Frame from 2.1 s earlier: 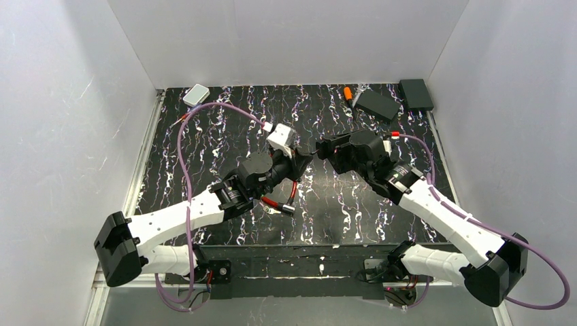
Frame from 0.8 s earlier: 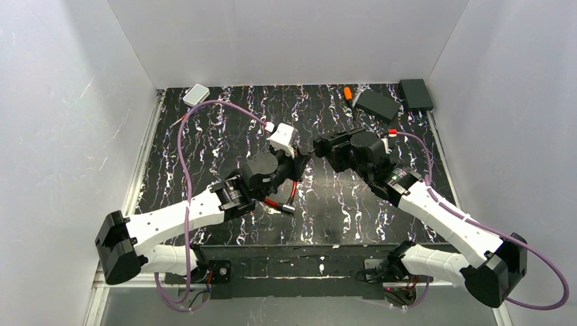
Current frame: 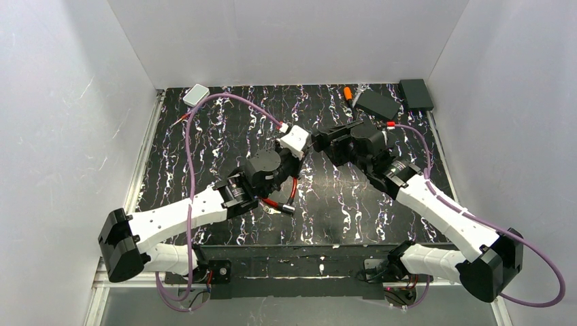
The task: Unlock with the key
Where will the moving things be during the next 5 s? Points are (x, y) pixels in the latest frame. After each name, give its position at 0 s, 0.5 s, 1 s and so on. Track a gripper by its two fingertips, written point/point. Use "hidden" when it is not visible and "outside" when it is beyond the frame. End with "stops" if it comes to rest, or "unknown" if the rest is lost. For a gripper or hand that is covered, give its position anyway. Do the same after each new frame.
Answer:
black padlock: (322, 140) (319, 137) (312, 138) (309, 136) (306, 134) (302, 135) (298, 137) (296, 140) (295, 143) (303, 135) (308, 128)
black-headed padlock key: (307, 148) (304, 146) (297, 147) (293, 144) (291, 142) (286, 142) (282, 145) (280, 149) (278, 153) (271, 160) (275, 157)
left gripper: (307, 147)/(308, 151) (304, 145)/(305, 149) (297, 146)/(299, 150) (294, 144)/(296, 147) (291, 141)/(293, 145) (286, 142)/(287, 146) (281, 145)/(282, 149) (279, 149)/(280, 153) (277, 153)/(278, 157) (270, 161)/(271, 164) (273, 158)/(274, 162)
right gripper: (314, 135)/(319, 149) (311, 132)/(317, 145) (304, 132)/(310, 145) (301, 131)/(307, 143) (298, 128)/(305, 140) (295, 127)/(301, 141) (292, 128)/(298, 144) (290, 133)/(296, 148) (288, 139)/(295, 152) (296, 129)/(303, 143) (301, 121)/(308, 136)

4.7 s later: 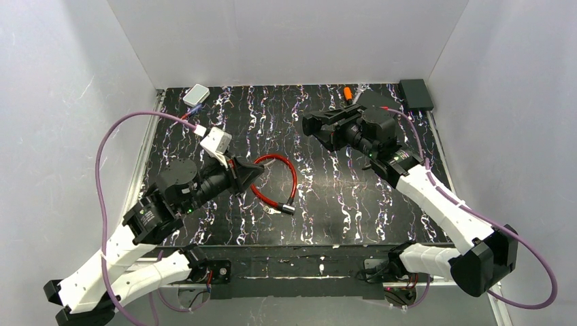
black padlock: (313, 124) (305, 130) (303, 132) (302, 132) (302, 132) (303, 132) (307, 133) (311, 135) (315, 137) (320, 140) (320, 139)
black-headed padlock key: (265, 165) (280, 153) (288, 146) (288, 142) (288, 141) (289, 140) (293, 140) (297, 142) (301, 143) (308, 144) (309, 144)
left gripper: (263, 166)/(264, 169) (278, 154)/(279, 157) (287, 146)/(288, 150) (287, 142)/(288, 146) (287, 141)/(288, 145) (289, 140)/(290, 144) (293, 140)/(294, 143) (297, 141)/(298, 144) (301, 142)/(302, 146) (308, 143)/(309, 147) (309, 142)/(310, 146)
right gripper: (306, 118)/(313, 132) (299, 123)/(305, 138) (297, 124)/(303, 141) (297, 124)/(303, 141) (297, 124)/(303, 141) (298, 125)/(304, 141) (301, 126)/(307, 141) (304, 128)/(310, 142) (307, 130)/(313, 145) (312, 133)/(317, 148) (313, 133)/(318, 147)

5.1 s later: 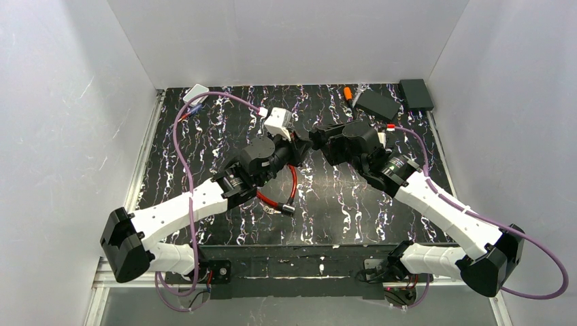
black padlock: (320, 139) (322, 136) (323, 138) (323, 141) (323, 144) (325, 149) (326, 151) (320, 154) (319, 158) (323, 161) (324, 161)
black-headed padlock key: (308, 143) (311, 140) (311, 140) (311, 144) (311, 147) (313, 152) hidden hidden (308, 167) (312, 170) hidden
left gripper: (309, 141)/(310, 146) (312, 138)/(313, 142) (312, 139)/(313, 143) (312, 142)/(313, 146) (312, 145)/(313, 150) (314, 150)/(315, 155) (316, 153)/(317, 157) (308, 160)/(317, 166) (299, 157)/(315, 169) (299, 149)/(316, 164) (312, 154)/(325, 166)
right gripper: (313, 132)/(317, 147) (316, 129)/(319, 144) (316, 130)/(320, 146) (316, 134)/(320, 149) (316, 137)/(320, 152) (319, 141)/(322, 157) (320, 144)/(323, 159) (315, 146)/(319, 161) (313, 150)/(319, 165) (317, 155)/(323, 168) (319, 154)/(326, 168)

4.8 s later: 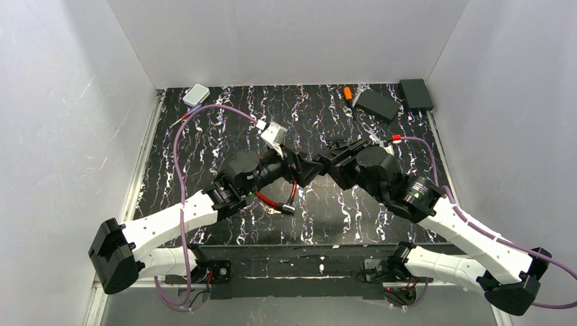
black padlock: (324, 161) (325, 159) (315, 161) (316, 167) (316, 169) (316, 171) (315, 172) (310, 164) (314, 167) (316, 168) (316, 174)
left gripper: (307, 153)/(324, 167) (322, 155)/(329, 165) (315, 159)/(319, 167) (314, 165)/(318, 173) (315, 167)/(319, 175) (316, 170)/(320, 177) (314, 170)/(317, 177) (307, 164)/(308, 170) (313, 166)/(314, 173) (317, 169)/(318, 176) (317, 178)/(318, 185)
right gripper: (318, 155)/(325, 168) (322, 153)/(328, 168) (325, 144)/(336, 167) (326, 144)/(336, 167) (324, 154)/(331, 169) (323, 159)/(327, 168) (326, 156)/(329, 163) (330, 152)/(333, 158) (324, 153)/(327, 160) (317, 152)/(320, 158) (314, 159)/(316, 164)

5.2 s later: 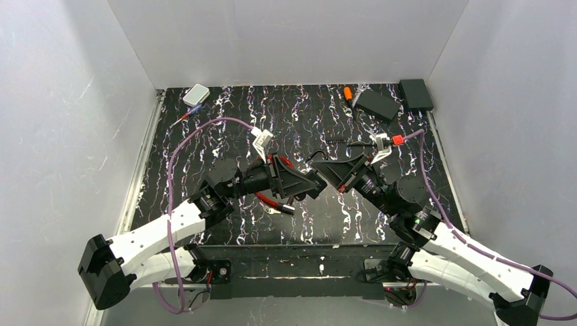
black padlock: (316, 176) (318, 174) (322, 175) (323, 173) (324, 170) (325, 165) stops
black-headed padlock key: hidden (307, 187) (314, 187) (315, 183) (316, 180) (316, 174) (316, 174) hidden hidden (316, 174) hidden
red cable lock: (272, 184) (272, 184) (272, 184) (272, 184) (272, 184) (272, 184) (272, 184) (272, 184) (272, 184) (273, 183) (280, 175)
left gripper: (317, 182)/(317, 188) (303, 173)/(304, 177) (262, 152)/(272, 164) (247, 151)/(254, 175) (247, 152)/(251, 178) (247, 152)/(252, 178) (246, 152)/(250, 179) (241, 151)/(243, 180) (234, 151)/(236, 181) stops
right gripper: (313, 163)/(316, 167) (320, 164)/(322, 168) (324, 165)/(327, 171) (327, 160)/(332, 169) (326, 157)/(332, 165) (329, 143)/(333, 156) (326, 140)/(335, 156) (300, 157)/(302, 183) (274, 185)/(287, 208) (266, 202)/(280, 215) (269, 198)/(279, 206)

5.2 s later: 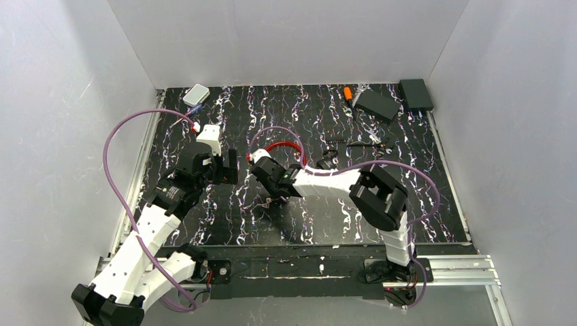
small silver keys: (270, 202) (270, 201) (270, 200) hidden hidden hidden hidden hidden (268, 171) (257, 156) (249, 152)
left gripper: (234, 150)/(236, 181) (234, 150)/(236, 181) (233, 150)/(236, 181) (231, 150)/(234, 181) (230, 150)/(233, 181) (228, 150)/(233, 181) (227, 154)/(245, 172) (249, 158)/(257, 171) (259, 156)/(261, 167) (254, 151)/(256, 160) (246, 150)/(247, 158)
right gripper: (270, 196)/(279, 202) (266, 197)/(276, 201) (263, 200)/(272, 202) (261, 203)/(268, 204) (263, 204)/(270, 206) (272, 208)/(277, 211) (271, 195)/(274, 199) (271, 186)/(273, 190) (267, 173)/(269, 176) (257, 157)/(259, 161) (249, 154)/(251, 159)

